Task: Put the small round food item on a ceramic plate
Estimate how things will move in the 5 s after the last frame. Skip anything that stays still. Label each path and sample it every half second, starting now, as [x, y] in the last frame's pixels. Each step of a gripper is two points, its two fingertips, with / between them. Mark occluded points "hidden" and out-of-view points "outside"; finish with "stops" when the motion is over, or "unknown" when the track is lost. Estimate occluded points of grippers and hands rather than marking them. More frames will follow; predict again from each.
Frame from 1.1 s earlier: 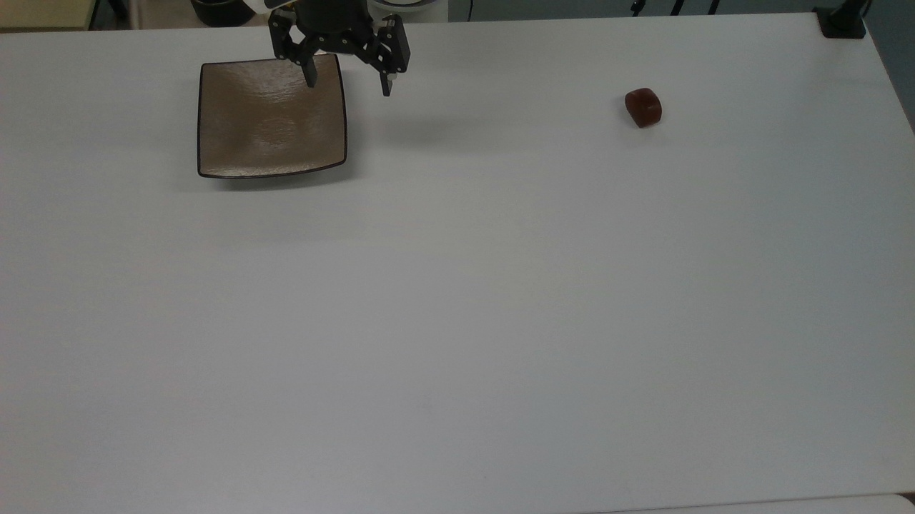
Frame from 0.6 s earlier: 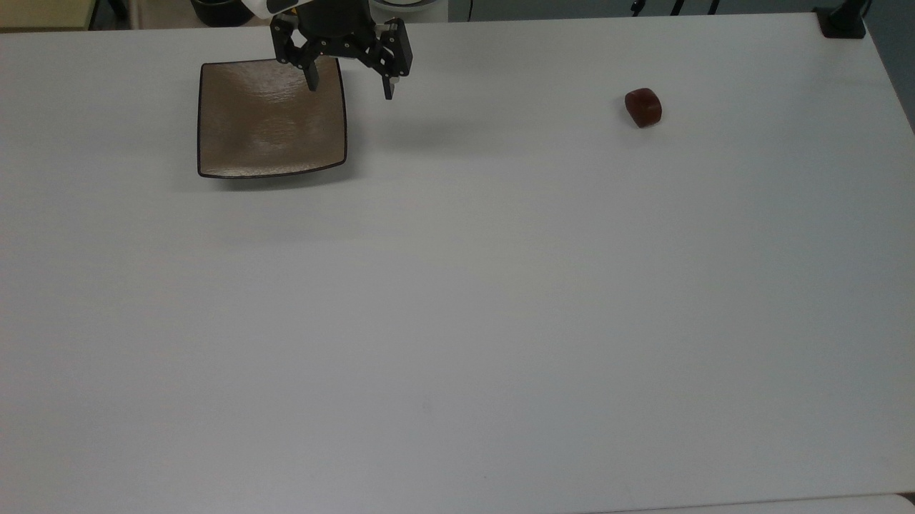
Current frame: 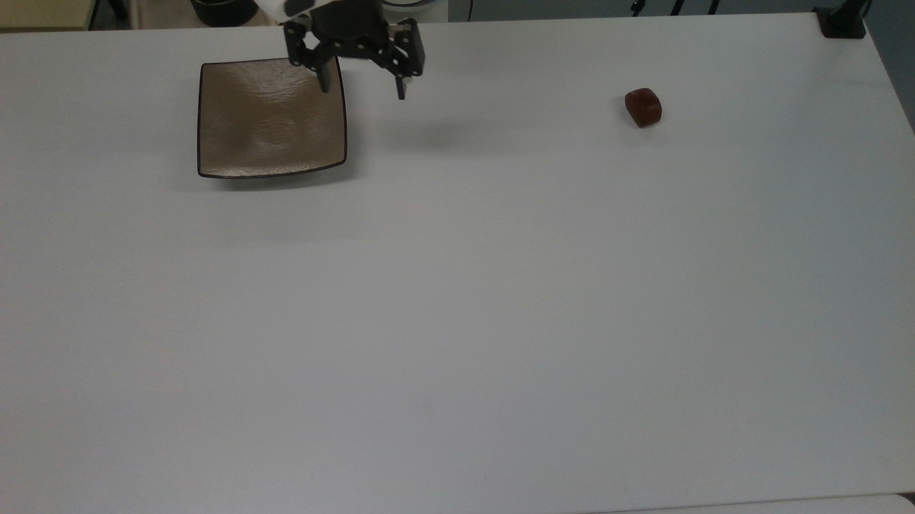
small round reddish-brown food item: [643, 107] [643, 107] [643, 107] [643, 107] [643, 107] [645, 107] [631, 105] [548, 108] [417, 138] [298, 130] [261, 124]
gripper: [331, 88]/[400, 94] [444, 112]/[512, 111] [569, 106]/[632, 95] [625, 112]/[680, 98] [628, 116]/[679, 100] [636, 121]/[658, 113] [638, 115]/[645, 113] [553, 113]/[561, 111] [412, 148]/[421, 147] [275, 136]/[287, 135] [230, 131]/[280, 125]

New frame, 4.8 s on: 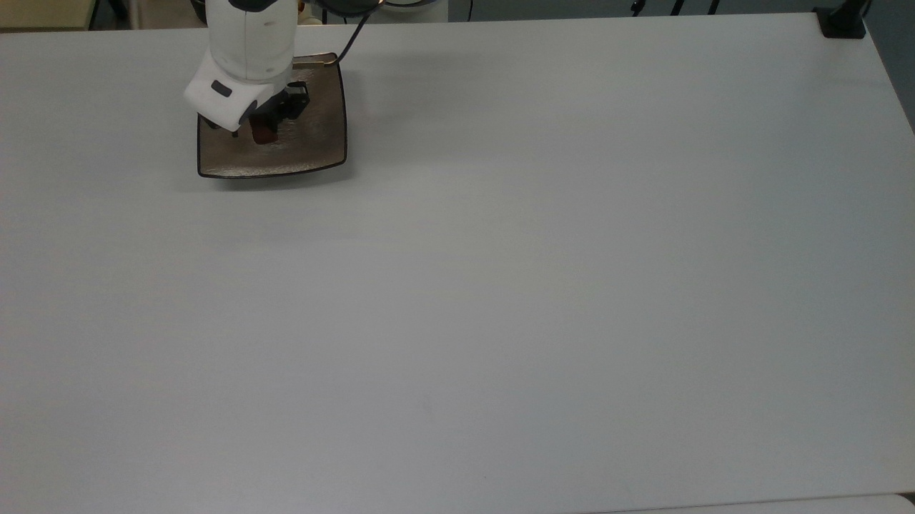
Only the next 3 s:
gripper: [237, 132]/[272, 128] [224, 131]/[286, 123] [255, 126]/[320, 123] [349, 104]/[416, 104] [399, 96]/[467, 95] [369, 96]/[437, 99] [325, 95]/[393, 99]

